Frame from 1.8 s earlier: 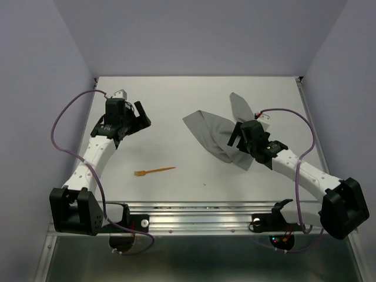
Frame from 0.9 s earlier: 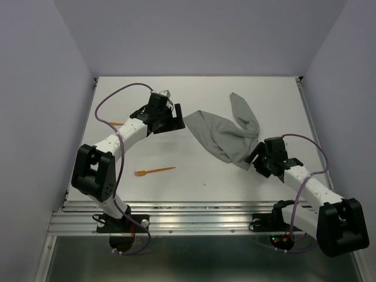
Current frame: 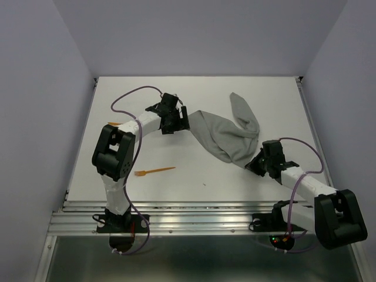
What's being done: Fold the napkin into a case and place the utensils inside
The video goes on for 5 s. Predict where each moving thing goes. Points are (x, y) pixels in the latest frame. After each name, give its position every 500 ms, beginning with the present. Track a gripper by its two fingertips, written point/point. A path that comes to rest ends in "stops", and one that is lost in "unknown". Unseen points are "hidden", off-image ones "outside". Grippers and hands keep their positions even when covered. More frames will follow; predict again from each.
gray cloth napkin: (227, 133) (229, 133) (229, 132) (227, 128) (221, 102) (200, 91) (135, 114) (106, 122) (185, 103) (213, 121) (215, 130)
robot's left gripper: (175, 132)/(189, 129) (182, 121)/(190, 119) (189, 118)/(189, 118) (184, 109)/(184, 109) (155, 63)/(155, 63) (125, 38)/(125, 38) (99, 41)/(99, 41) (124, 33)/(124, 33) (190, 33)/(190, 33) (199, 90)/(199, 90) (188, 127)/(188, 127)
robot's right gripper: (246, 166)/(246, 166) (255, 165)/(255, 165) (255, 166)/(255, 166) (260, 143)/(260, 143) (273, 74)/(273, 74) (315, 41)/(315, 41) outside (259, 83)/(260, 83) (247, 116)/(250, 118) (241, 138)/(248, 142) (239, 137)/(247, 143)

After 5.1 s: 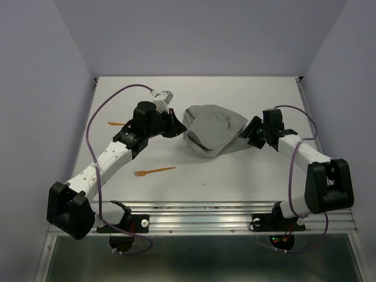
gray cloth napkin: (215, 130) (214, 131) (214, 131) (214, 130) (211, 123) (236, 97) (240, 106) (231, 133) (227, 145) (227, 138) (228, 130)
robot's left gripper: (186, 128)/(186, 128) (179, 131)/(179, 131) (178, 132)/(178, 132) (176, 132)/(176, 132) (166, 107)/(166, 107) (155, 72)/(155, 72) (128, 60)/(128, 60) (134, 70)/(134, 70) (166, 95)/(166, 95) (172, 86)/(172, 86) (175, 81)/(175, 81)
robot's right gripper: (239, 136)/(247, 142) (243, 119)/(250, 124) (243, 120)/(248, 123) (246, 120)/(246, 120) (254, 90)/(254, 90) (304, 42)/(304, 42) (373, 46)/(373, 46) (361, 64)/(361, 64) (288, 93)/(288, 93) (277, 88)/(277, 88) (280, 86)/(280, 86)

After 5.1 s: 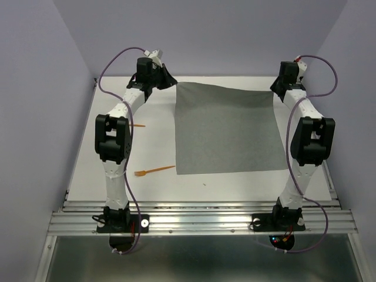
gray cloth napkin: (228, 130) (227, 139) (227, 147) (230, 149) stops
robot's left gripper: (176, 81)/(176, 81) (176, 99)/(176, 99) (172, 124)/(172, 124) (181, 137)/(181, 137) (180, 139)/(180, 139) (179, 129)/(179, 129) (177, 148)/(177, 148) (177, 148)/(177, 148) (176, 150)/(176, 150) (169, 155)/(180, 153) (180, 140)/(180, 140)
robot's right gripper: (279, 88)/(279, 88) (280, 108)/(280, 108) (286, 134)/(286, 134) (289, 140)/(289, 140) (287, 148)/(287, 148) (289, 144)/(289, 144) (285, 153)/(285, 153) (284, 157)/(284, 157) (283, 159)/(283, 159) (279, 157)/(288, 167) (278, 147)/(278, 147)

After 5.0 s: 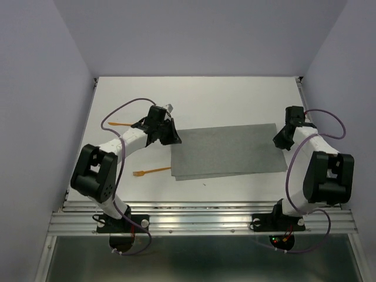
gray cloth napkin: (228, 152) (228, 148) (227, 137) (224, 134) (224, 134) (225, 134) (226, 134) (220, 134) stops
robot's left gripper: (181, 141)/(181, 141) (184, 145)/(184, 145) (181, 122)/(181, 122) (169, 129)/(173, 128) (169, 153)/(174, 151) (171, 151)/(173, 150) (172, 150)/(172, 150) (165, 137)/(165, 137) stops
robot's right gripper: (279, 146)/(279, 146) (279, 146)/(279, 146) (275, 134)/(275, 134) (270, 133)/(272, 134) (269, 144)/(271, 146) (268, 145)/(271, 147) (271, 147)/(274, 150) (275, 151)/(280, 155) (271, 158)/(275, 162) (267, 158)/(271, 162) (267, 156)/(271, 160)

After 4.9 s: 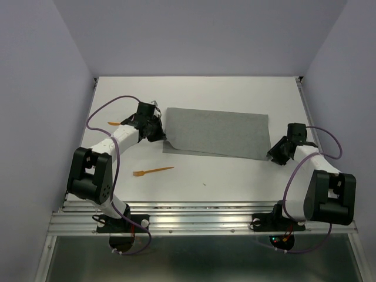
gray cloth napkin: (217, 133) (217, 133) (217, 133) (217, 133) (219, 131) (220, 126) (220, 123) (219, 129) (219, 131) stops
robot's left gripper: (166, 138)/(166, 138) (166, 138)/(166, 138) (166, 138)/(166, 138) (166, 138)/(166, 138) (169, 128)/(169, 128) (175, 92)/(175, 92) (174, 80)/(174, 80) (170, 120)/(170, 120) (167, 129)/(167, 129) (165, 139)/(165, 139) (166, 142)/(166, 142)
robot's right gripper: (268, 155)/(272, 160) (265, 158)/(268, 161) (266, 159)/(266, 159) (269, 155)/(269, 155) (277, 132)/(277, 132) (281, 95)/(281, 95) (276, 88)/(276, 88) (271, 124)/(271, 124) (271, 133)/(271, 133) (276, 135)/(276, 135) (276, 143)/(276, 143)

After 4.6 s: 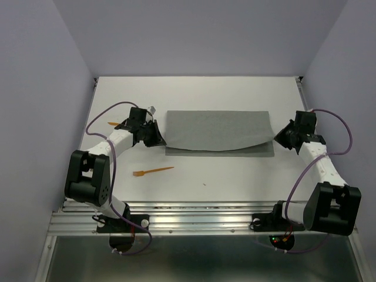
robot's left gripper: (165, 143)/(165, 143) (167, 142)/(167, 142) (168, 140)/(168, 140) (172, 150)/(172, 150) (170, 148)/(170, 148) (169, 145)/(169, 145) (169, 144)/(169, 144) (168, 145)/(168, 145) (168, 146)/(168, 146) (163, 151)/(174, 148) (172, 129)/(173, 129)
robot's right gripper: (277, 139)/(277, 139) (276, 142)/(276, 142) (279, 139)/(279, 139) (277, 148)/(277, 148) (279, 143)/(279, 143) (279, 143)/(279, 143) (280, 143)/(280, 143) (277, 149)/(277, 149) (277, 153)/(277, 153) (272, 152)/(283, 163) (277, 149)/(277, 149)

